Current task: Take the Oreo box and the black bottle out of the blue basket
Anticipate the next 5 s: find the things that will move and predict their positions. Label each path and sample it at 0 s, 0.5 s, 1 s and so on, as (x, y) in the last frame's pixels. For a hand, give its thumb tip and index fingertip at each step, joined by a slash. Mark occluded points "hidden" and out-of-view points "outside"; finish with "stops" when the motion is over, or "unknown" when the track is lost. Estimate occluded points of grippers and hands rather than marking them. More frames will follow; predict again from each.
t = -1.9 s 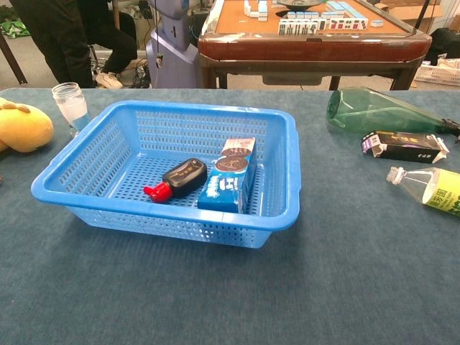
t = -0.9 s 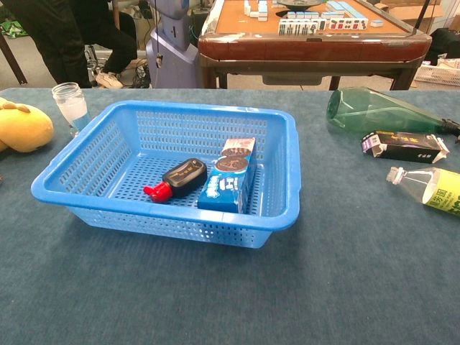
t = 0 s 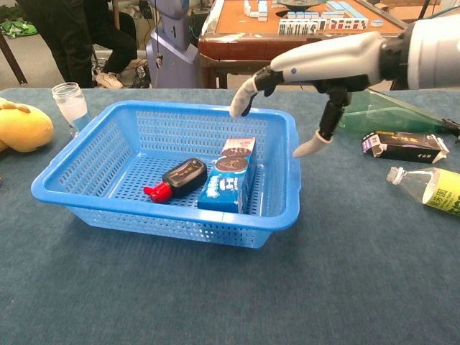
blue Oreo box: (229, 178) (229, 178) (229, 178) (227, 176) (217, 169) (227, 138) (286, 72) (341, 65) (358, 141) (353, 219) (349, 227)
clear bottle with yellow label: (435, 188) (435, 188) (435, 188) (435, 188) (435, 188) (435, 188) (435, 188) (437, 189) (445, 191) (451, 193) (451, 193)
right robot hand: (295, 155)/(234, 115) (260, 175)/(199, 147) (254, 185)/(194, 165) (253, 191)/(196, 173) (235, 181)/(193, 158) (241, 145)/(210, 118) (298, 73)/(274, 44) (356, 69)/(329, 22) (402, 132)/(341, 79) (443, 151)/(374, 89) (459, 90)/(440, 27)

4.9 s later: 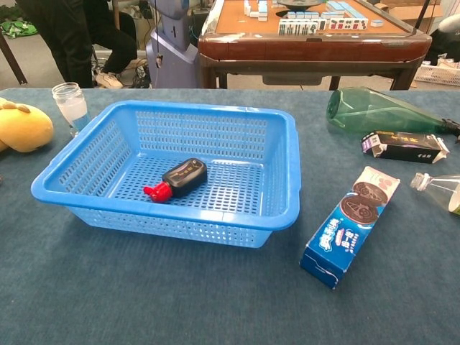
black bottle with red cap: (179, 180) (179, 180) (179, 180) (179, 180) (179, 180) (179, 180) (179, 180) (179, 180) (174, 174) (168, 170) (170, 172)
blue plastic basket: (175, 171) (175, 171) (175, 171) (175, 171) (175, 171) (175, 171) (175, 171) (175, 171) (174, 170) (168, 167) (167, 166)
left robot hand: outside outside (124, 141)/(166, 107) (156, 164)/(197, 133) (168, 171)/(191, 142) (177, 176)/(178, 150) (180, 187)/(183, 153) (178, 193)/(188, 149) (155, 187)/(172, 142) (156, 185)/(157, 155) (160, 189)/(156, 163)

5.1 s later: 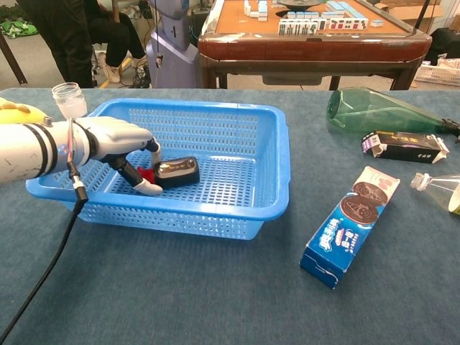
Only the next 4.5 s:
black bottle with red cap: (170, 173) (172, 175) (171, 175) (171, 173) (169, 165) (148, 135) (104, 93) (45, 94) (27, 123) (33, 139)
left robot hand: (161, 190)/(156, 165) (160, 189)/(160, 165) (152, 191)/(160, 164) (151, 188)/(156, 164) (148, 173)/(152, 152) (127, 135)/(134, 113) (82, 90)/(88, 68) (23, 90)/(25, 64) (1, 99)/(7, 62) (2, 95)/(12, 49)

